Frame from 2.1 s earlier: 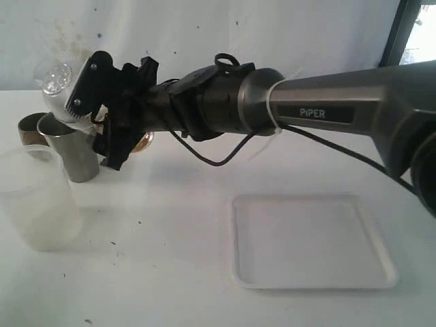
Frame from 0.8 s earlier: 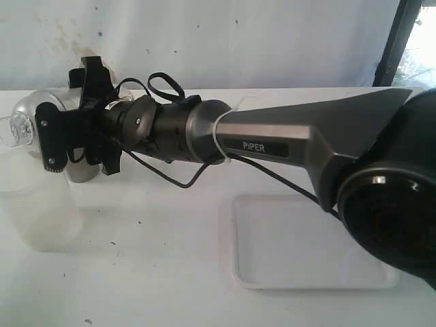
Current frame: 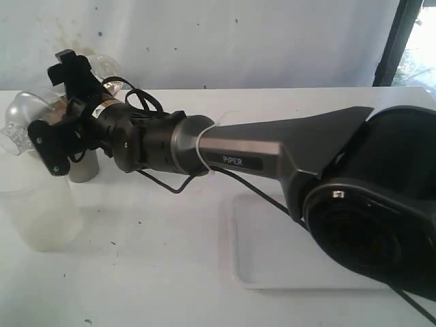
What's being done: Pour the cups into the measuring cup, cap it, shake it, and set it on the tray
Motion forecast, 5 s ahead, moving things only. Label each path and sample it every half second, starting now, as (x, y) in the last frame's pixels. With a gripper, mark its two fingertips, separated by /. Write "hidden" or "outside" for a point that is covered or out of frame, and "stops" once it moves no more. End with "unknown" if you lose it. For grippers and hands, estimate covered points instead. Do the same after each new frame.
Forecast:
clear plastic shaker measuring cup: (60, 104) (56, 93) (54, 87) (52, 83) (50, 80) (48, 78) (46, 77) (41, 75) (38, 74) (36, 73) (33, 73)
robot's right gripper: (81, 115)/(57, 68) (76, 102)/(44, 58) (72, 94)/(36, 53) (75, 90)/(39, 49) (74, 85)/(36, 46) (71, 82)/(30, 46) (69, 80)/(27, 45) (62, 73)/(16, 40) (59, 72)/(12, 42) (59, 67)/(11, 38) (53, 67)/(3, 41)

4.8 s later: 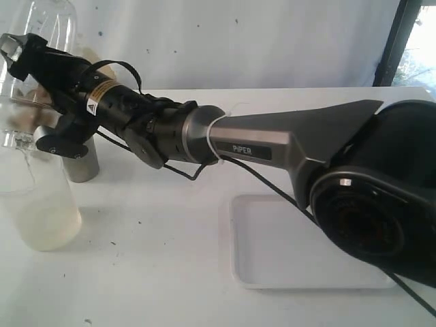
clear plastic shaker measuring cup: (34, 73) (31, 74) (29, 76) (30, 77) (32, 76) (33, 76) hidden hidden hidden hidden (318, 171)
robot's right gripper: (55, 67)/(6, 40) (52, 67)/(2, 42) (49, 68)/outside (51, 71)/outside (51, 71)/outside (55, 71)/(5, 45) (73, 60)/(42, 13) (80, 3)/outside outside (262, 138)/(317, 127) (269, 172)/(321, 156)

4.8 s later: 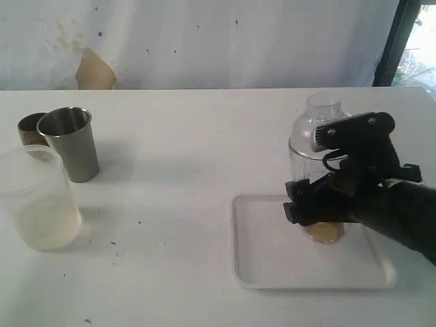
clear plastic shaker measuring cup: (322, 167) (312, 176) (303, 185) (301, 188) (299, 191) stops
robot's right gripper: (290, 188)/(343, 171) (266, 195)/(316, 174) (267, 206)/(315, 185) (258, 199)/(316, 174) (259, 181)/(320, 157) (284, 110)/(359, 88) outside outside stops

